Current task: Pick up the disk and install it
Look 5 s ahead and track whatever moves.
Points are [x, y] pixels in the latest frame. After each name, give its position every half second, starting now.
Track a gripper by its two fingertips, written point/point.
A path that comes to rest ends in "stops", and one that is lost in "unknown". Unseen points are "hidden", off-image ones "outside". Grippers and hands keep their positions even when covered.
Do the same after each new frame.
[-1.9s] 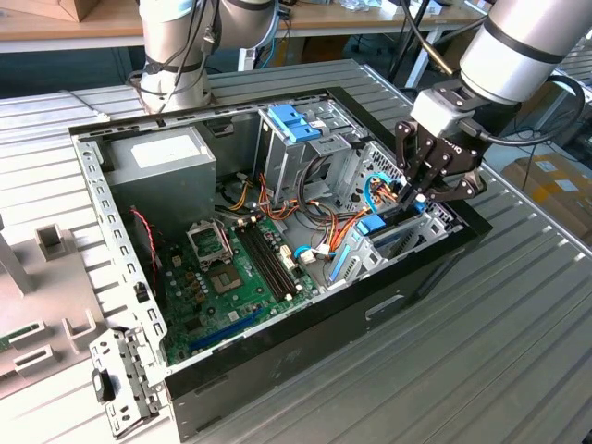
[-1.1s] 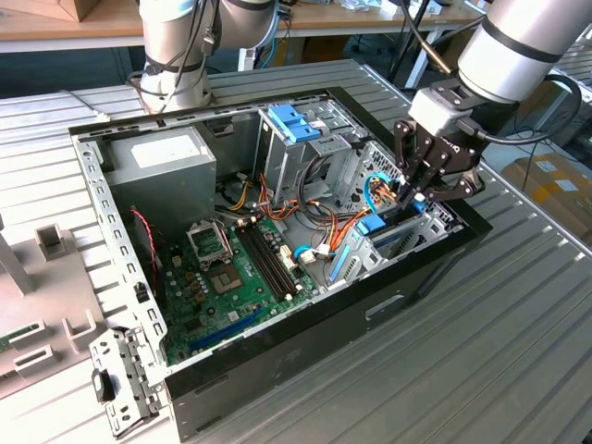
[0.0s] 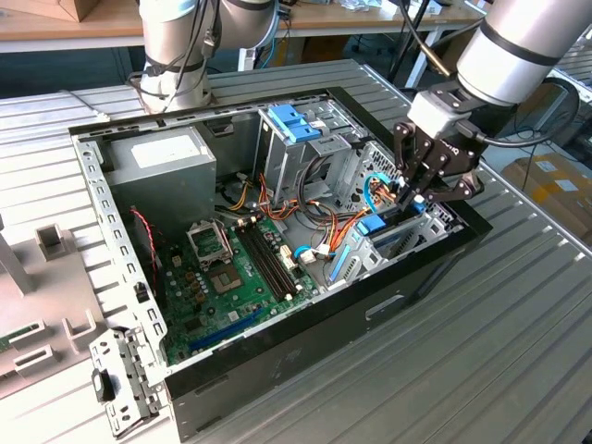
gripper: [405, 200]/[409, 204] [404, 198]/[408, 202] [403, 200]/[406, 204] [403, 200]/[406, 204] [399, 197]/[410, 207] [398, 195]/[411, 209] [400, 189]/[413, 204] [401, 188]/[412, 200] [404, 192]/[405, 192] stops

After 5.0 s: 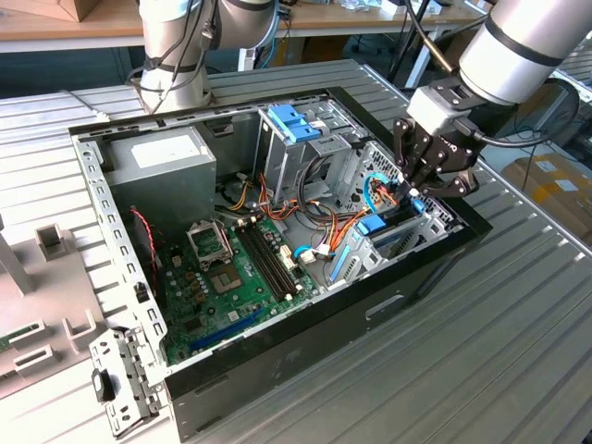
gripper: [403, 196]/[404, 196] [403, 198]/[404, 198] [405, 197]/[405, 197] [409, 192]/[409, 192] [414, 189]/[414, 190] [420, 185]/[420, 186] [427, 182]/[427, 182] [433, 178]/[433, 178] [440, 173]/[441, 173] [445, 169]/[446, 170] [447, 166]/[448, 167]

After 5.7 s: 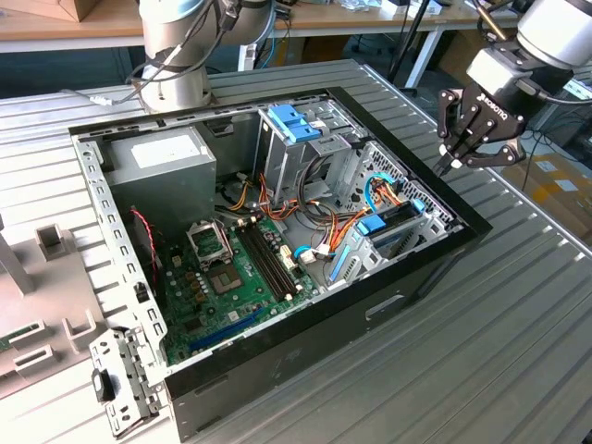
gripper: [443, 167]/[443, 168] [442, 168]/[442, 168] [442, 168]/[442, 168] [442, 168]/[442, 168] [438, 164]/[446, 172] [434, 158]/[451, 177] [430, 158]/[450, 178] [425, 160]/[444, 181] [421, 162]/[440, 183] [416, 164]/[436, 185] [410, 167]/[430, 188]

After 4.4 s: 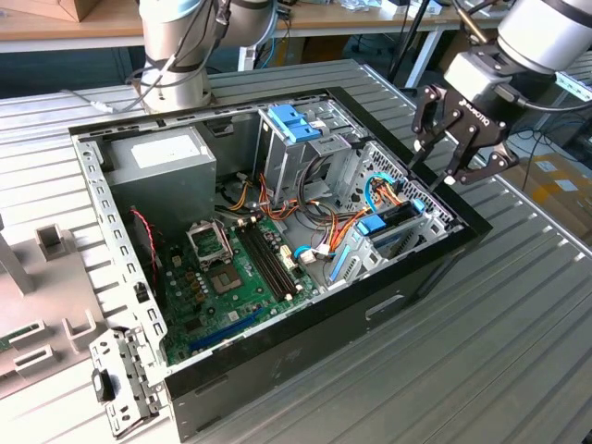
gripper: [417, 164]/[437, 185] [411, 166]/[430, 188] [406, 169]/[425, 190] [401, 173]/[420, 195] [397, 176]/[416, 198] [398, 178]/[415, 197] [404, 185]/[408, 191] [404, 186]/[407, 190] [404, 189]/[407, 192] [401, 191]/[405, 195] [400, 193]/[404, 197]

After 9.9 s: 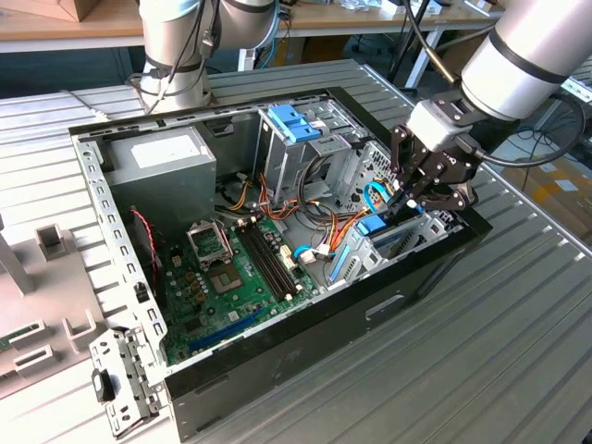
gripper: [398, 204]/[401, 208] [398, 204]/[401, 208] [395, 200]/[405, 212] [397, 197]/[406, 208] [398, 191]/[408, 203] [403, 194]/[403, 194] [403, 196]/[403, 197] [400, 202]/[400, 202] [401, 202]/[401, 202] [405, 196]/[405, 197] [410, 191]/[410, 191]

